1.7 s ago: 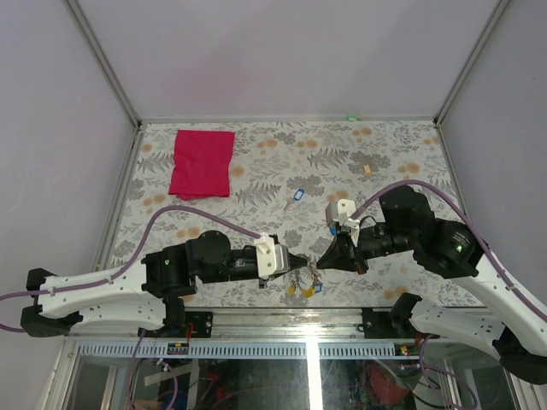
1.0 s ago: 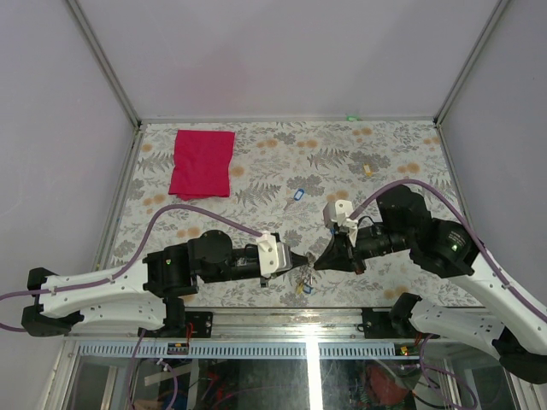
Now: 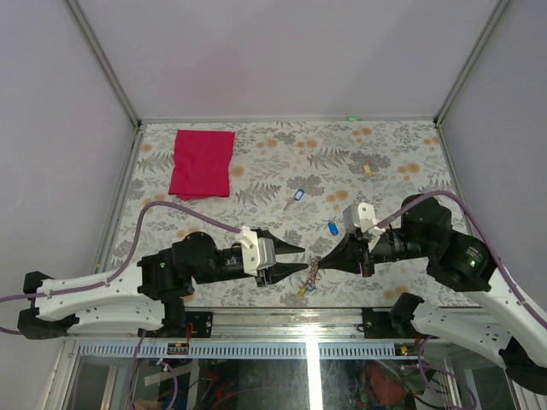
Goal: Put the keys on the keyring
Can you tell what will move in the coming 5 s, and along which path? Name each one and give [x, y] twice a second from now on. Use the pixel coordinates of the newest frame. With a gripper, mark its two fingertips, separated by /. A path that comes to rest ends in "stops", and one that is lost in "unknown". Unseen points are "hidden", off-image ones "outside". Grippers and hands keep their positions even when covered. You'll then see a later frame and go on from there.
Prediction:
keyring with bunch of tagged keys: [311, 277] [313, 279] [314, 280] [315, 278] [317, 278] [318, 282] [315, 280] [315, 279] [315, 279] [321, 274] [328, 270]
robot's left gripper: [307, 253]/[309, 266] [313, 259]/[315, 271] [315, 263]/[316, 270] [316, 265]/[316, 266] [317, 267]/[317, 268] [318, 265]/[319, 266] [318, 265]/[318, 266] [318, 265]/[318, 266] [318, 265]/[318, 266] [318, 262]/[318, 268] [306, 245]/[313, 270]
robot's right gripper: [319, 265]/[319, 265] [319, 264]/[319, 264] [318, 266]/[318, 266] [319, 268]/[318, 264] [321, 261]/[322, 252] [320, 262]/[320, 252] [324, 263]/[324, 253] [321, 266]/[321, 256] [318, 265]/[318, 260] [319, 262]/[319, 262] [334, 259]/[334, 259]

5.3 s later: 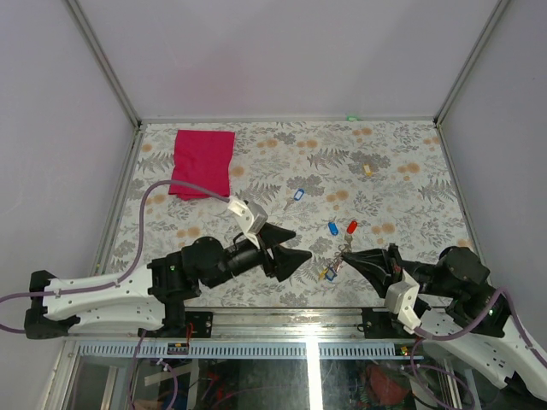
keyring with bunch of tagged keys: [334, 264] [354, 266] [372, 266] [377, 261] [379, 262] [372, 266] [370, 264] [370, 265] stops
key with solid blue tag: [332, 228] [332, 228] [332, 228] [332, 228] [332, 228] [332, 228] [332, 230] [327, 237] [324, 243] stops
robot's left gripper: [297, 236]/[312, 254] [293, 218]/[312, 226] [313, 208]/[329, 213] [322, 211]/[335, 214] [323, 211]/[332, 213] [324, 214]/[328, 215] [324, 215]/[327, 216] [320, 230]/[323, 232] [316, 243]/[320, 247] [309, 231]/[317, 242] [308, 225]/[322, 234]
robot's right gripper: [342, 255]/[342, 255] [359, 258]/[359, 258] [384, 254]/[384, 254] [391, 248]/[391, 248] [387, 249]/[387, 249] [385, 250]/[385, 250] [384, 250]/[384, 250] [381, 252]/[381, 252] [380, 253]/[380, 253] stops

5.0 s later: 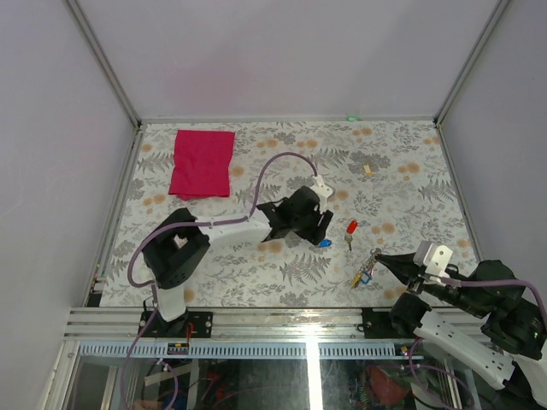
keyring with bunch of tagged keys: [367, 268] [366, 269] [366, 270] [364, 270] [363, 270] [363, 271] [363, 268] [346, 270] [317, 274] [314, 278] [314, 279]
key with solid blue tag: [324, 243] hidden hidden hidden hidden hidden [320, 232] [316, 241] [307, 254] [308, 267] [308, 270]
robot's left gripper: [309, 225]/[323, 235] [310, 229]/[324, 231] [309, 232]/[318, 233] [312, 236]/[320, 238] [312, 237]/[317, 238] [314, 237]/[314, 237] [312, 228]/[313, 228] [314, 230]/[315, 230] [309, 244]/[309, 245] [311, 257]/[311, 258] [311, 262]/[311, 262]
robot's right gripper: [376, 256]/[376, 256] [376, 256]/[376, 256] [375, 256]/[375, 256] [375, 255]/[375, 255] [373, 257]/[373, 257] [373, 257]/[373, 257] [373, 255]/[373, 255] [352, 254]/[352, 254] [324, 260]/[324, 260] [319, 263]/[319, 263] [316, 265]/[316, 265]

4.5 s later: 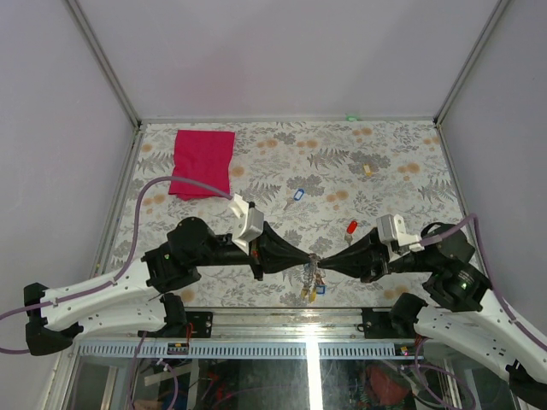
keyring with bunch of tagged keys: [313, 277] [314, 279] [316, 281] [317, 278] [321, 272] [323, 257] [321, 263] [320, 269] [319, 274] [314, 269] [307, 268]
key with solid blue tag: [308, 267] [308, 270] [309, 272] [311, 272] [314, 267] [319, 258] [317, 256] [317, 261] [318, 264] [314, 262] [307, 262]
robot's left gripper: [311, 258]/[311, 259] [311, 262]/[311, 263] [311, 266]/[311, 267] [313, 266]/[313, 267] [314, 260]/[314, 263] [312, 251]/[312, 260] [309, 235]/[310, 254] [319, 245]/[320, 256] [320, 253]/[320, 254] [314, 250]/[314, 251] [303, 253]/[303, 254]
robot's right gripper: [318, 263]/[318, 263] [316, 265]/[316, 265] [318, 264]/[318, 264] [323, 258]/[323, 258] [325, 251]/[325, 251] [331, 240]/[331, 240] [327, 248]/[327, 248] [324, 252]/[324, 252] [323, 252]/[323, 252] [333, 258]/[334, 242] [322, 258]/[324, 242]

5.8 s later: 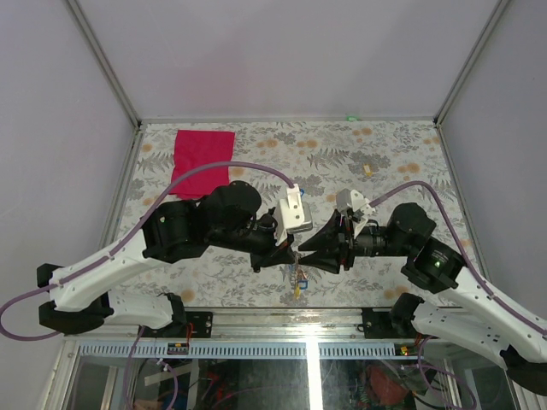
keyring with bunch of tagged keys: [299, 275] [302, 274] [305, 273] [310, 276] [313, 276] [311, 271] [309, 265] [311, 258] [309, 261] [315, 263] [316, 264]
key with solid blue tag: [296, 268] [298, 266] [305, 264] [307, 267] [308, 268] [308, 262] [308, 257] [311, 257] [309, 247] [312, 252] [311, 255]
robot's left gripper: [295, 259]/[295, 260] [295, 258]/[296, 260] [286, 249]/[287, 260] [300, 250]/[300, 261] [308, 258]/[308, 263] [308, 260]/[308, 261] [310, 253]/[310, 254] [304, 242]/[305, 251] [307, 235]/[309, 247] [312, 237]/[313, 245] [317, 245]/[317, 246]
robot's right gripper: [299, 260]/[299, 249] [298, 258]/[298, 258] [310, 259]/[310, 259] [312, 260]/[312, 260] [312, 261]/[312, 261] [314, 259]/[314, 259] [315, 244]/[315, 244] [318, 235]/[318, 235] [313, 237]/[313, 237] [313, 240]/[313, 240] [319, 243]/[318, 237]

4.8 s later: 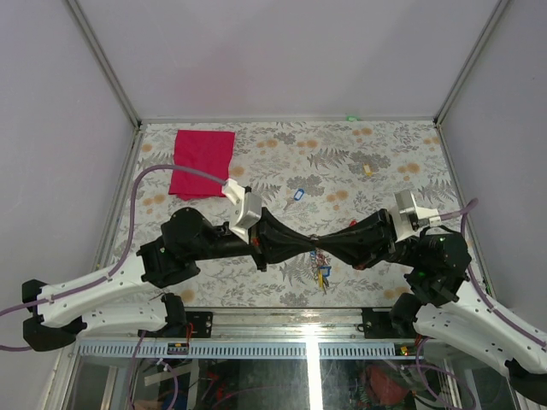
keyring with bunch of tagged keys: [320, 264] [310, 265] [304, 266] [302, 274] [302, 277] [304, 277] [308, 278] [312, 279] [314, 278] [317, 275] [321, 272]
key with solid blue tag: [314, 254] [306, 257] [302, 259] [298, 265] [299, 267] [301, 268] [304, 269] [308, 270] [310, 271] [314, 267] [318, 261]
robot's left gripper: [316, 244]/[316, 245] [311, 246]/[311, 247] [302, 251]/[302, 252] [301, 259]/[301, 260] [297, 260]/[297, 261] [291, 253]/[292, 266] [303, 251]/[304, 264] [308, 255]/[308, 264] [312, 263]/[312, 264] [315, 259]/[315, 260] [314, 250]/[315, 257]
robot's right gripper: [315, 240]/[315, 240] [329, 251]/[329, 239] [317, 256]/[317, 246] [306, 256]/[306, 246] [299, 259]/[299, 259] [308, 261]/[308, 261] [314, 263]/[314, 263] [315, 263]/[315, 263] [318, 261]/[318, 261] [323, 252]/[323, 252] [327, 246]/[327, 246]

